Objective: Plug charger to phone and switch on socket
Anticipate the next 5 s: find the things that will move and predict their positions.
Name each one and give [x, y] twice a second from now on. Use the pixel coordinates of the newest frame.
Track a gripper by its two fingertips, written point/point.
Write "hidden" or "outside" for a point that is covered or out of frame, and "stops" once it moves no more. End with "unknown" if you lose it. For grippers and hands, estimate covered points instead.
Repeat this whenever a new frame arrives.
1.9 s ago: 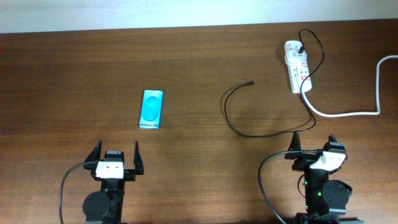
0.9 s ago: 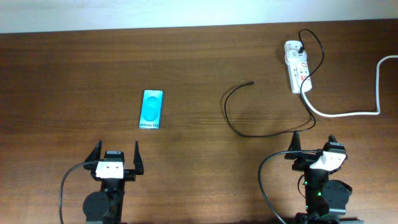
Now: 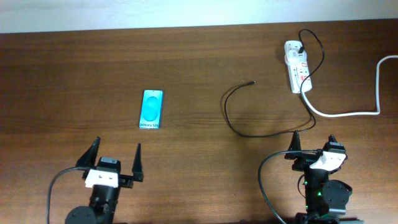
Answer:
blue-screen Galaxy phone: [151, 110] [151, 110] [151, 110] [151, 110] [151, 110] [151, 110] [151, 110] [151, 110] [150, 110] [149, 111] [147, 121]
robot's left gripper: [100, 138]/[138, 144] [97, 109]/[137, 119] [119, 95]/[151, 104] [125, 76]/[154, 78] [134, 93]/[161, 94] [139, 105]/[165, 107] [139, 106]/[165, 109] [139, 105]/[165, 107] [141, 106]/[161, 109] [142, 111]/[159, 113] [139, 120]/[157, 119]

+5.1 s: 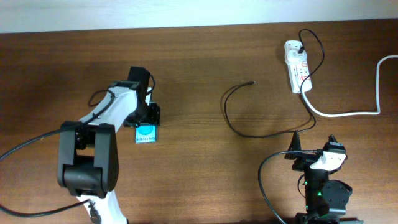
blue-screen Galaxy phone: [146, 123] [144, 104] [149, 101] [149, 100] [150, 100] [150, 100] [157, 99] [179, 91] [192, 76] [195, 68] [199, 64]
robot's left gripper: [138, 124]/[156, 123] [136, 107]/[156, 106] [141, 104]/[162, 104] [141, 102]/[162, 102] [142, 102]/[163, 102] [142, 103]/[163, 103] [147, 105]/[168, 104] [177, 95]/[197, 88] [187, 81]/[203, 66] [191, 74]/[206, 57] [194, 71]/[207, 53]
robot's right gripper: [296, 132]/[329, 137] [296, 132]/[329, 137] [264, 144]/[284, 137] [261, 160]/[283, 159] [273, 155]/[299, 164] [270, 145]/[295, 159] [267, 142]/[290, 160] [275, 160]/[303, 161] [267, 133]/[289, 121] [204, 108]/[222, 94] [197, 82]/[213, 70]

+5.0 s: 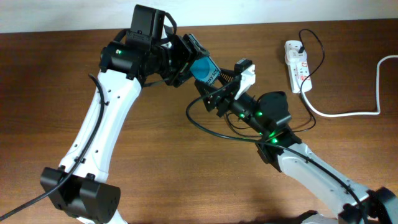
blue-screen Galaxy phone: [199, 64] [203, 67] [210, 75] [243, 108] [231, 99] [223, 104] [181, 105] [172, 105] [170, 106] [167, 105] [166, 105]
robot's left gripper: [194, 71]/[207, 53] [196, 71]/[209, 53] [195, 71]/[212, 48] [142, 90]/[176, 80] [146, 98]/[168, 70] [146, 134]/[160, 119] [150, 122]/[151, 98] [161, 111]/[161, 91] [168, 109]/[168, 99] [168, 106]/[168, 103] [167, 105]/[167, 102]
robot's right gripper: [197, 82]/[213, 70] [204, 70]/[207, 68] [209, 72]/[209, 72] [248, 105]/[248, 105] [241, 97]/[241, 97] [235, 102]/[235, 103] [184, 104]/[184, 104] [182, 106]/[182, 106] [179, 106]/[179, 107] stops

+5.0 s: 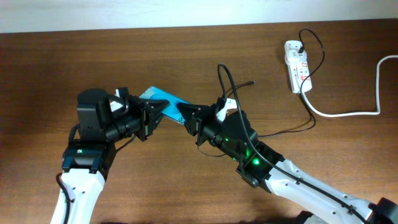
blue-screen Galaxy phone: [166, 105] [165, 106] [164, 106] [159, 108] [169, 113] [167, 114] [167, 114] [167, 113] [168, 111] [169, 106] [171, 105]
black charging cable: [281, 101] [281, 101] [281, 101] [281, 101] [281, 101] [281, 101] [282, 102] [282, 103] [285, 106] [289, 112] [282, 114]
robot's left gripper: [167, 105]/[167, 102] [167, 105]/[167, 104] [167, 104]/[167, 104] [163, 105]/[163, 104] [169, 111]/[170, 110] [168, 112]/[168, 112] [167, 112]/[168, 111] [167, 112]/[168, 111] [167, 112]/[167, 111] [172, 108]/[172, 107] [172, 104]/[172, 103]
robot's right gripper: [178, 106]/[178, 106] [178, 106]/[178, 108] [176, 100]/[177, 116] [175, 107]/[183, 130] [216, 120]/[234, 139] [256, 95]/[278, 117] [244, 72]/[258, 89] [240, 79]/[246, 87] [243, 91]/[243, 91] [248, 123]/[248, 123] [253, 164]/[253, 164]

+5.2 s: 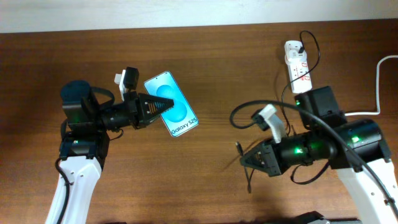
blue-screen Galaxy phone: [171, 104] [179, 108] [178, 108] [180, 109] [180, 109] [179, 108] [177, 107] [175, 104] [174, 102] [178, 107] [182, 112]
black charging cable: [280, 115] [269, 114] [266, 113] [266, 113] [266, 114] [265, 113] [265, 112] [263, 112] [261, 111] [261, 113] [260, 115]
robot's left gripper: [172, 103]/[172, 103] [181, 107]/[181, 107] [181, 106]/[181, 106] [181, 109]/[181, 109] [181, 109]/[181, 109] [181, 108]/[181, 108] [180, 107]/[180, 107] [177, 104]/[177, 104] [177, 102]/[177, 102] [178, 102]/[178, 102] [181, 104]/[181, 104]
robot's right gripper: [242, 162]/[242, 162] [211, 155]/[211, 155] [199, 160]/[199, 160] [200, 158]/[200, 158] [201, 158]/[201, 158] [198, 155]/[198, 155] [195, 149]/[195, 149] [191, 143]/[191, 142] [186, 142]/[186, 142] [183, 139]/[184, 138] [180, 147]/[191, 138]

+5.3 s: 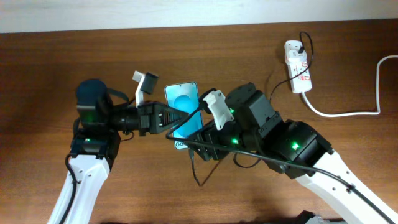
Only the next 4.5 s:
blue-screen Galaxy phone: [184, 115] [184, 114] [184, 114] [184, 113] [183, 102] [182, 97] [182, 96] [182, 95] [179, 101] [177, 106]
black charging cable: [260, 116] [260, 115] [260, 116] [260, 115] [263, 111] [265, 110] [264, 110] [262, 110] [261, 113] [261, 115]
robot's left gripper: [187, 116]/[187, 116] [187, 113]/[187, 114] [187, 115]/[187, 116] [187, 117]/[186, 117] [186, 108]/[186, 109] [184, 94]/[184, 94] [187, 94]/[187, 93] [184, 94]/[184, 94] [181, 100]/[181, 100] [178, 106]/[179, 106]
robot's right gripper: [186, 141]/[203, 129] [195, 146]/[217, 128] [205, 144]/[233, 125] [215, 164]/[243, 147] [213, 165]/[242, 150] [191, 155]/[218, 140] [209, 157]/[238, 141] [226, 125]/[261, 129] [235, 134]/[271, 139] [236, 135]/[272, 139]

